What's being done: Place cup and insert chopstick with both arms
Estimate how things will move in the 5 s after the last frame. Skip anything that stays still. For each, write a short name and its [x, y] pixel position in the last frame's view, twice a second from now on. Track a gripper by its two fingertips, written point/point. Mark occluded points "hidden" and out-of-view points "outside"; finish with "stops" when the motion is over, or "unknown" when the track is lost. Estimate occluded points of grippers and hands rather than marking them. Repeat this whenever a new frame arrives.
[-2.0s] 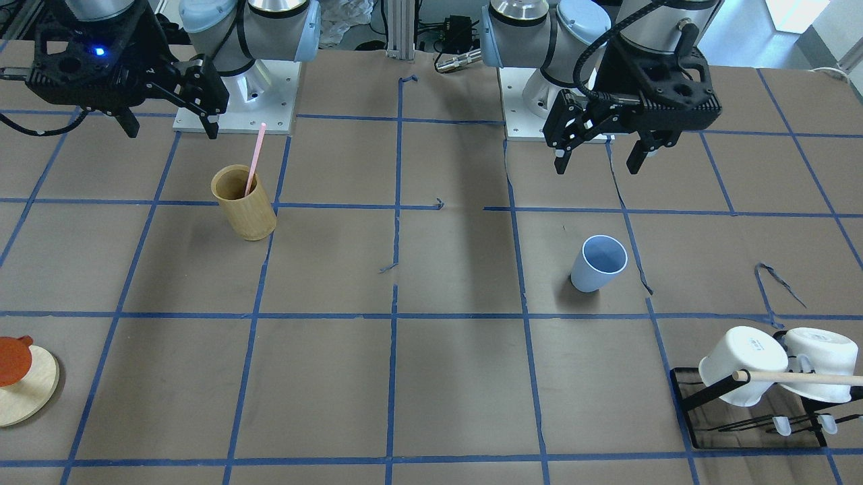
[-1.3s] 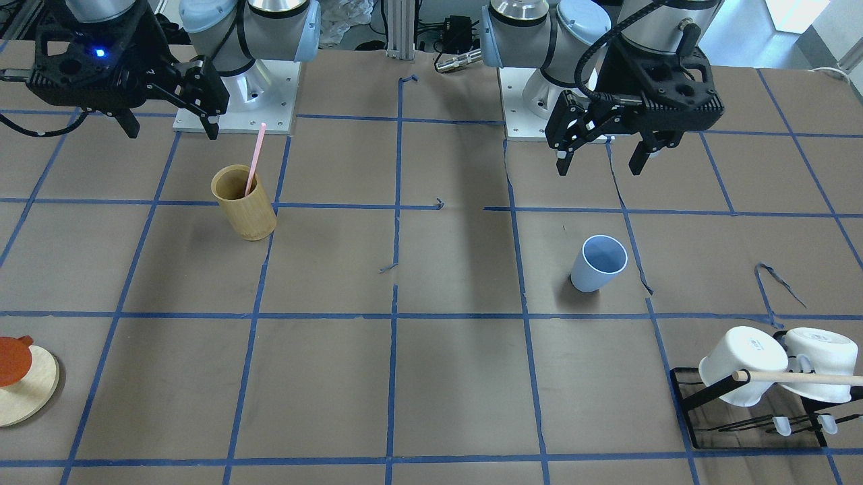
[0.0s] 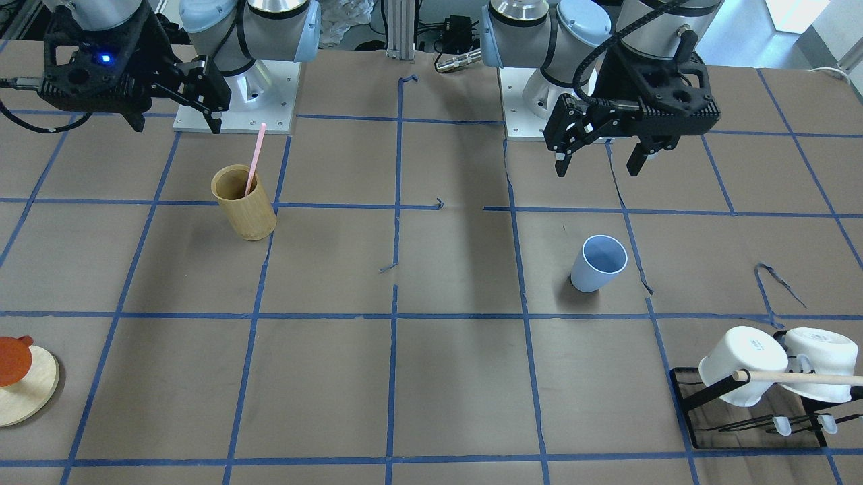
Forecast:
light blue cup: [599, 263] [599, 263] [599, 263] [599, 263] [598, 264] [596, 267] [550, 273] [489, 284] [434, 297] [398, 307] [398, 311]
pink chopstick: [251, 178] [251, 178] [251, 178] [251, 178] [251, 178] [251, 178] [251, 179] [249, 178] [245, 176] [244, 170] [246, 157]
robot's left gripper: [627, 173]/[562, 174] [656, 191]/[597, 193] [657, 231]/[607, 231] [646, 244]/[599, 244] [633, 254]/[598, 254] [613, 259]/[610, 259] [582, 270]/[579, 271] [487, 272]/[485, 273] [425, 291]/[422, 292] [420, 299]/[416, 299] [441, 301]/[405, 307]
robot's right gripper: [215, 131]/[145, 128] [203, 131]/[139, 126] [238, 157]/[188, 142] [270, 155]/[228, 137] [272, 151]/[242, 134] [273, 150]/[255, 139] [272, 149]/[258, 141] [271, 148]/[267, 146] [266, 144]/[263, 142] [252, 135]/[248, 132] [243, 114]/[240, 111]

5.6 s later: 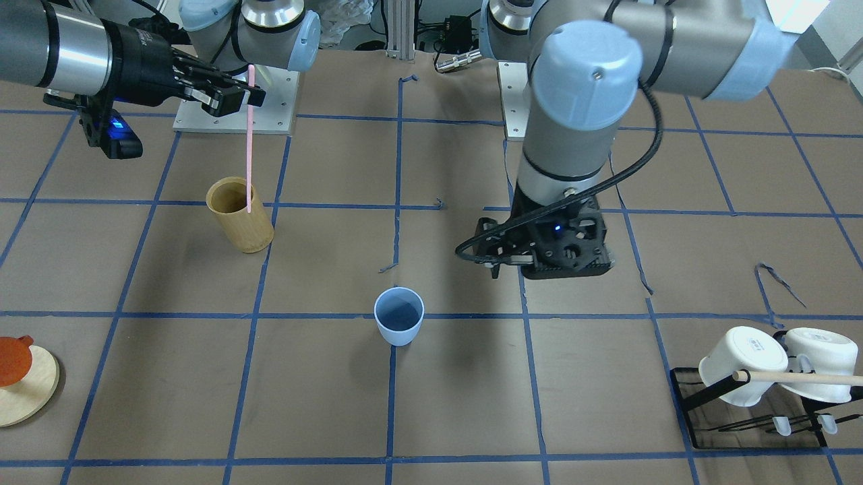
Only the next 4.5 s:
pink chopstick: [249, 140] [298, 189] [342, 232] [386, 274] [390, 282] [394, 286] [413, 293] [421, 296] stops
robot's left gripper: [559, 270]/[495, 275] [641, 215]/[570, 221] [668, 193]/[595, 199] [663, 185]/[589, 187] [659, 184]/[586, 186] [639, 180]/[569, 184] [640, 176]/[570, 180] stops
robot's right gripper: [263, 100]/[259, 97] [306, 146]/[304, 142] [375, 229]/[374, 224] [397, 242]/[396, 236] [398, 246]/[397, 241] [398, 251]/[397, 243] [393, 269]/[383, 220] [344, 268]/[326, 219] [266, 239]/[222, 211] [215, 193]/[146, 186]

